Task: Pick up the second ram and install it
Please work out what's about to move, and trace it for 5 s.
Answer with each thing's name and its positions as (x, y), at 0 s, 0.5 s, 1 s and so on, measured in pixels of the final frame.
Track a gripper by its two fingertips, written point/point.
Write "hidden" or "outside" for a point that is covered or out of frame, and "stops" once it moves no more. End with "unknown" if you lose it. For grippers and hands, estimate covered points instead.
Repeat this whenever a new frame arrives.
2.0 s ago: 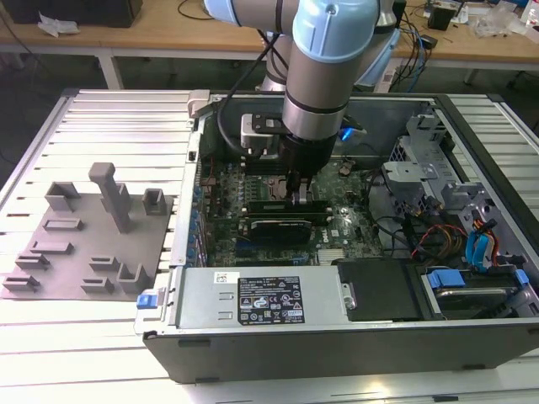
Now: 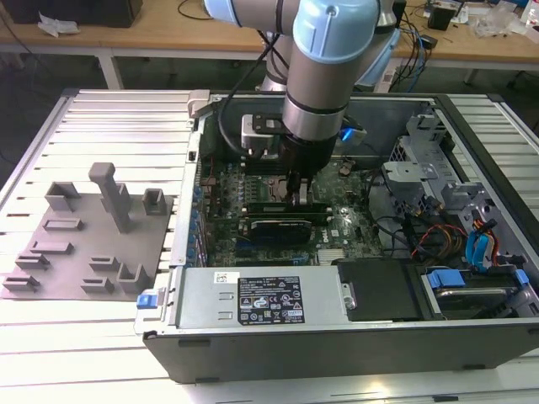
gripper: (287, 213)/(287, 218) (289, 202)/(289, 206) (289, 199)/(289, 199) (289, 199)/(289, 199) (289, 199)/(289, 199) (294, 199)/(294, 199) (303, 200)/(303, 200) (314, 201)/(314, 201) (318, 208)/(318, 208) (317, 213)/(317, 213) (317, 214)/(317, 214)

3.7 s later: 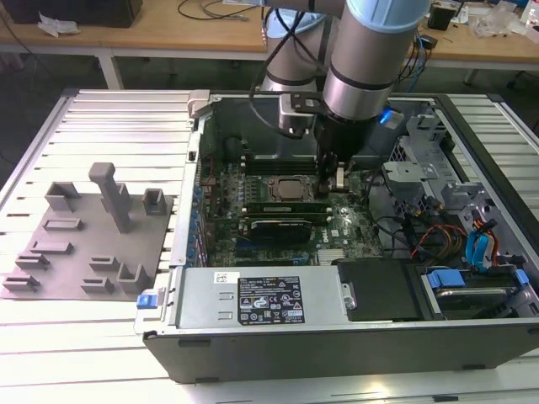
gripper: (316, 203)/(316, 203) (318, 211)/(318, 211) (317, 213)/(317, 213) (317, 212)/(317, 212) (306, 211)/(306, 211) (288, 211)/(288, 211) (261, 212)/(261, 212) (258, 214)/(258, 214) (260, 208)/(260, 208) (274, 208)/(274, 208) (288, 204)/(288, 204)

